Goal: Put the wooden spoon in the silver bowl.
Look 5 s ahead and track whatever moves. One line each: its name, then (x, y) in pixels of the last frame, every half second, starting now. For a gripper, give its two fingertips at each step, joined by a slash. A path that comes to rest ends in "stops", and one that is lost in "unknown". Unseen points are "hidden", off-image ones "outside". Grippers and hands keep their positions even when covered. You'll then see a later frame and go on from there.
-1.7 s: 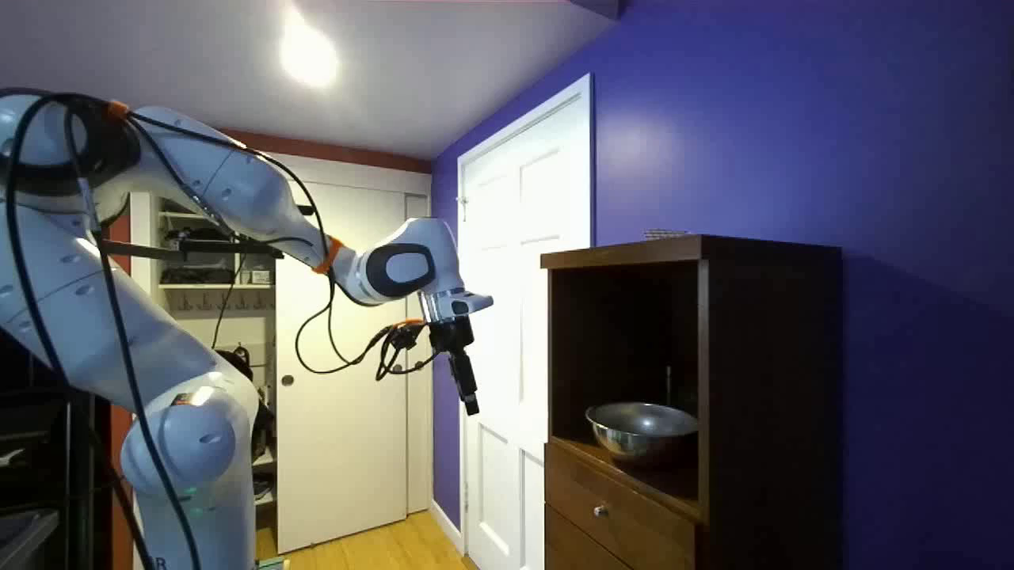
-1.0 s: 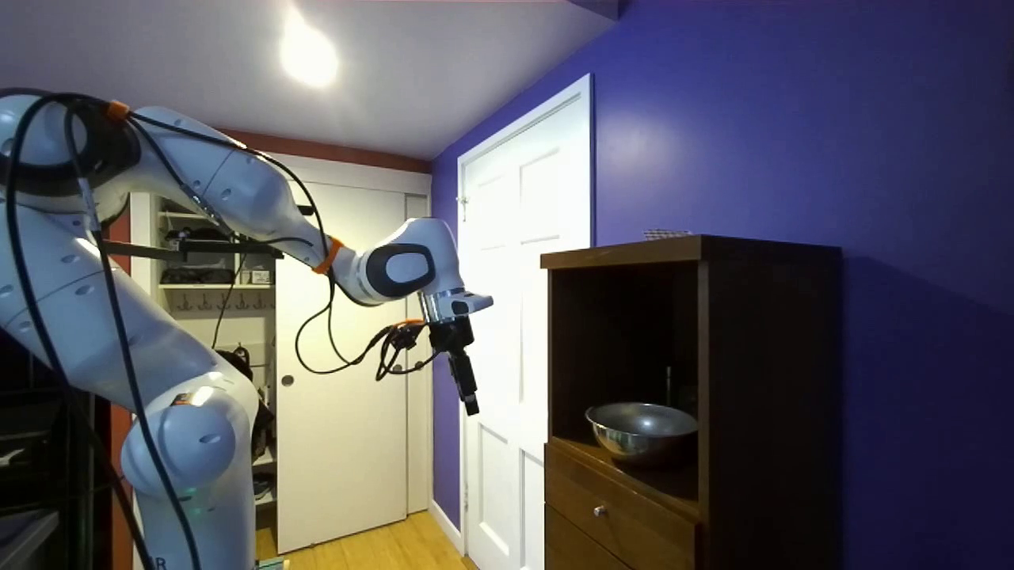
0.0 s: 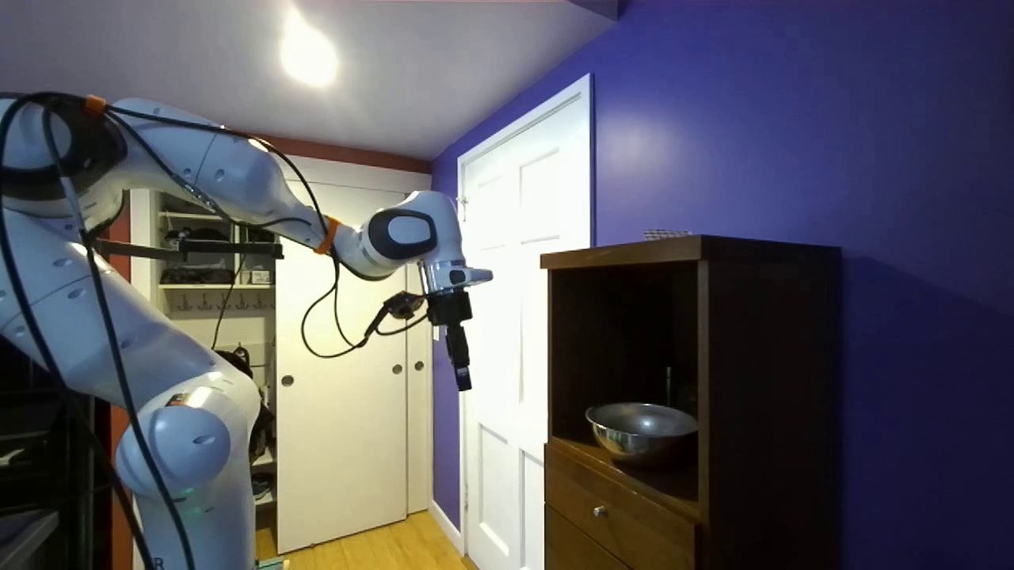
gripper: (468, 390)/(465, 385) (452, 307)/(457, 312) (466, 249)/(476, 253) (489, 222)/(500, 225) (498, 220)/(508, 222) (507, 211)/(516, 218) (539, 210)/(544, 222) (562, 220)/(566, 229) (578, 230)/(584, 237) (591, 236)/(601, 242) (599, 243)/(609, 247)

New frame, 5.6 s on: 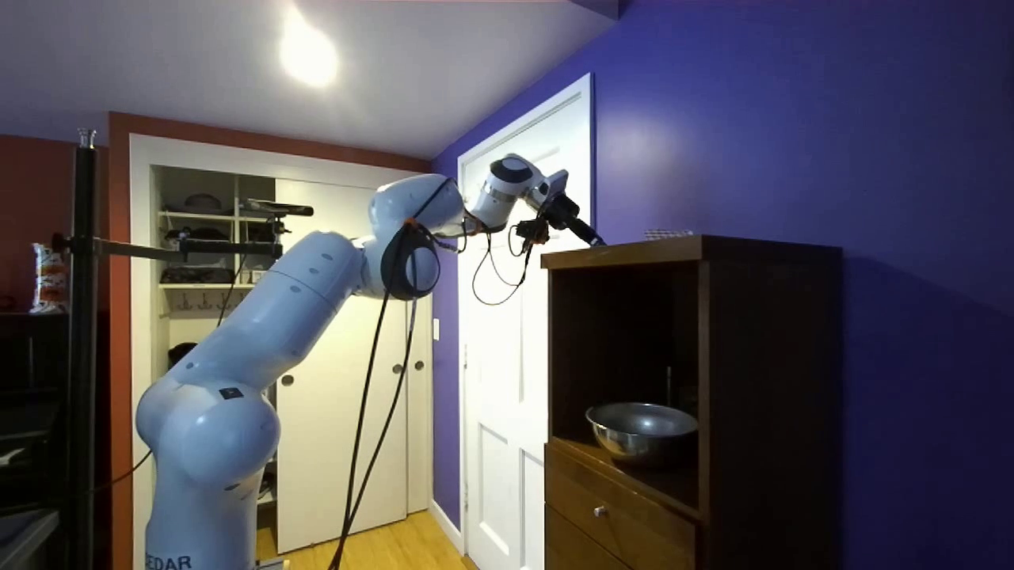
wooden spoon: hidden hidden (634, 238) (609, 223) (568, 199) (526, 174) (497, 189) (480, 216) (466, 245) (446, 280) (443, 294)
gripper: (605, 250)/(609, 252) (603, 250)/(604, 251) (593, 239)/(594, 240) (567, 210)/(567, 211) (519, 171)/(519, 172) (463, 152)/(463, 154) (432, 156)/(432, 158) (417, 185)/(418, 187) (406, 206)/(408, 209) (389, 232)/(392, 235) (388, 247)/(391, 249)

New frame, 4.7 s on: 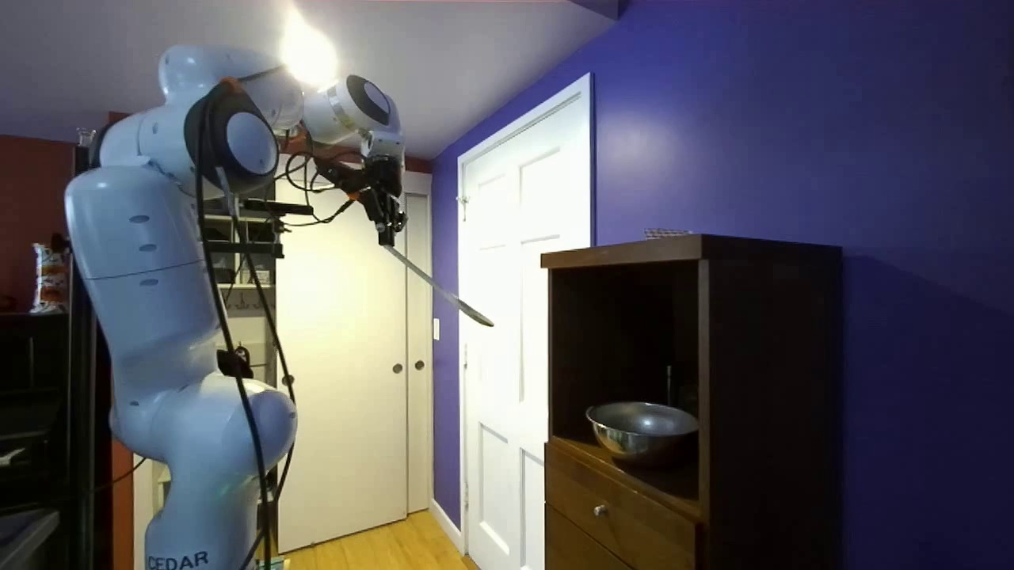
wooden spoon: (442, 293) (444, 294) (459, 301) (493, 327) (528, 362) (548, 379) (558, 382) (562, 383) (583, 378) (599, 392) (601, 405)
gripper: (387, 244)/(391, 247) (388, 247)/(391, 249) (392, 250)/(396, 252) (432, 280)/(434, 281) (461, 315)/(463, 316) (475, 336)/(477, 336) (485, 342)/(486, 342) (485, 343)/(486, 342) (506, 344)/(507, 344) (525, 362)/(525, 361) (535, 374)/(535, 373)

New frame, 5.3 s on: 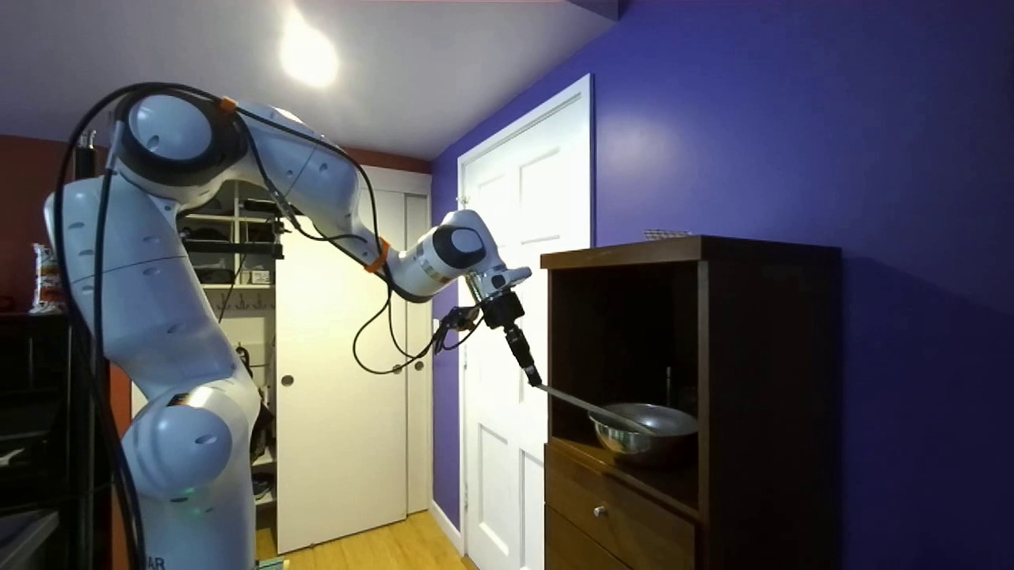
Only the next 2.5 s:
gripper: (538, 383)/(538, 382) (541, 388)/(541, 387) (541, 388)/(541, 385) (547, 381)/(545, 375) (542, 365)/(531, 355) (529, 364)/(513, 355)

